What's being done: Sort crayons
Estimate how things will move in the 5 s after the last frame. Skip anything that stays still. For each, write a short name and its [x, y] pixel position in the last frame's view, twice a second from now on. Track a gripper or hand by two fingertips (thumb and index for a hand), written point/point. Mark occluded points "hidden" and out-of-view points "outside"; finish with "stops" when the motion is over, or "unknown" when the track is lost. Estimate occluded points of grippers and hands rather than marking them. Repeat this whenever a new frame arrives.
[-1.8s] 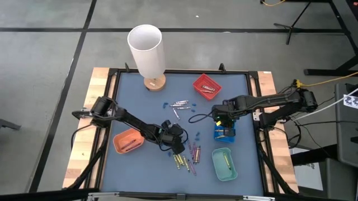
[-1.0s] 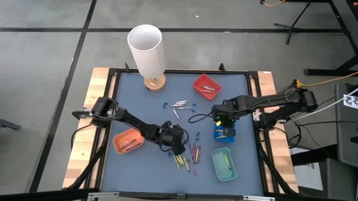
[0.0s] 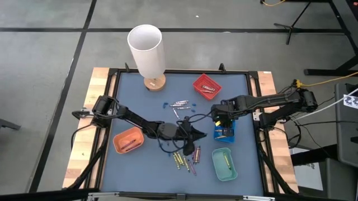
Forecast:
yellow-green crayon: [205, 136] [212, 142] [229, 156] [229, 158] [222, 166] [218, 169] stops
robot's left gripper: [206, 135]/[206, 135] [214, 140]/[214, 141] [230, 155]/[230, 156] [231, 157]/[230, 158] [231, 152]/[230, 157] [226, 140]/[225, 144] [200, 123]/[200, 127] [185, 112]/[184, 115] [178, 113]/[176, 116] [176, 114]/[175, 117] [177, 117]/[177, 117]
robot's right gripper: [221, 124]/[221, 120] [224, 118]/[223, 113] [220, 111]/[220, 106] [218, 110]/[218, 105] [218, 110]/[218, 105] [219, 110]/[219, 105] [220, 110]/[220, 105] [219, 110]/[219, 105] [219, 110]/[219, 105] [218, 110]/[218, 105] [225, 113]/[226, 108]

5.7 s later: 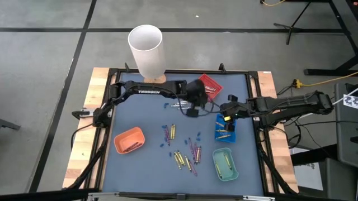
robot's left gripper: [205, 103]/[205, 103] [215, 82]/[215, 82] [213, 80]/[214, 81] [214, 80]/[214, 84] [209, 86]/[209, 90] [193, 97]/[193, 102] [168, 106]/[168, 111] [165, 109]/[165, 113] stops
robot's right gripper: [218, 117]/[219, 112] [215, 116]/[216, 112] [215, 116]/[216, 112] [215, 116]/[216, 112] [215, 116]/[216, 112] [215, 116]/[216, 112] [215, 116]/[216, 111] [214, 115]/[215, 110] [198, 111]/[199, 106] [182, 115]/[183, 112] [173, 120]/[175, 117]

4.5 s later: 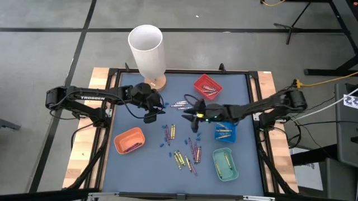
robot's right gripper: [182, 115]/[183, 112] [173, 120]/[175, 117] [172, 126]/[174, 124] [173, 127]/[176, 125] [174, 127]/[176, 125] [173, 126]/[176, 123] [174, 127]/[177, 124] [173, 128]/[176, 125] [172, 130]/[175, 127] [171, 132]/[174, 129] [172, 134]/[174, 131]

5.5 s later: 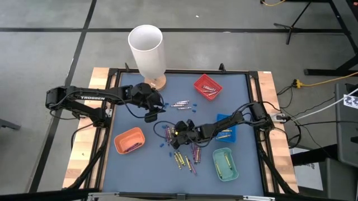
human hand: outside outside [20, 166]/[22, 171] [9, 162]/[11, 165] [18, 123]/[22, 126] [17, 80]/[21, 85] outside outside outside outside outside
robot's left gripper: [166, 107]/[166, 111] [166, 107]/[166, 111] [166, 107]/[166, 111] [166, 107]/[166, 111] [166, 107]/[166, 111] [166, 107]/[166, 111] [166, 107]/[166, 111] [166, 107]/[166, 111] [166, 107]/[166, 111] [169, 121]/[168, 126] [171, 136]/[169, 140]
robot's right gripper: [172, 135]/[175, 131] [173, 133]/[175, 131] [172, 133]/[173, 132] [172, 133]/[173, 132] [174, 133]/[175, 131] [175, 133]/[176, 132] [187, 128]/[187, 128] [213, 127]/[214, 126] [223, 128]/[224, 126] stops

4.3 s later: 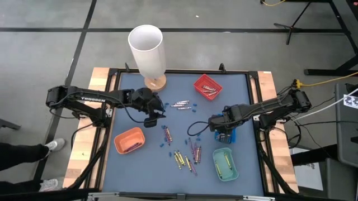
yellow-green crayon: [169, 134] [169, 134] [169, 134] [169, 134] [173, 133] [181, 131] [184, 130] [185, 130] hidden hidden hidden
purple crayon: [167, 132] [167, 132] [167, 132] [167, 132] [171, 132] [177, 130] stops
magenta crayon: [167, 137] [167, 137] [167, 137] [167, 137] [164, 137] [163, 137] hidden [158, 136] hidden hidden hidden
human hand: outside outside outside outside outside outside [4, 130]/[8, 135] [22, 162]/[26, 168] outside outside outside
robot's left gripper: [166, 113]/[166, 117] [171, 134]/[169, 139] [171, 134]/[169, 138] [168, 134]/[166, 138] [165, 134]/[163, 139] [164, 136]/[163, 138] [168, 136]/[168, 136] [157, 136]/[157, 136] [136, 141]/[136, 141] [127, 143]/[127, 144] [129, 141]/[130, 145]
robot's right gripper: [223, 129]/[224, 125] [222, 129]/[223, 125] [221, 130]/[222, 125] [220, 130]/[221, 125] [220, 130]/[221, 125] [220, 130]/[221, 125] [210, 131]/[211, 127] [202, 132]/[203, 127] [195, 126]/[196, 121] [186, 130]/[187, 126] [184, 130]/[186, 126]

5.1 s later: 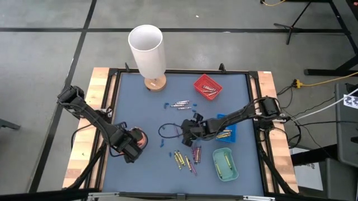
robot's left gripper: [129, 141]/[131, 145] [132, 141]/[133, 145] [146, 136]/[148, 140] [158, 130]/[160, 134] [160, 127]/[161, 131] [160, 127]/[161, 131] [160, 127]/[161, 131] [160, 127]/[161, 131] [160, 127]/[161, 131] [158, 126]/[160, 130] [153, 125]/[154, 129]
robot's right gripper: [184, 130]/[186, 126] [184, 130]/[185, 127] [185, 131]/[185, 130] [192, 137]/[192, 136] [204, 150]/[204, 149] [218, 160]/[218, 159] [224, 167]/[224, 166] [223, 168]/[224, 163] [209, 150]/[210, 145] [193, 124]/[192, 119] [186, 107]/[186, 102]

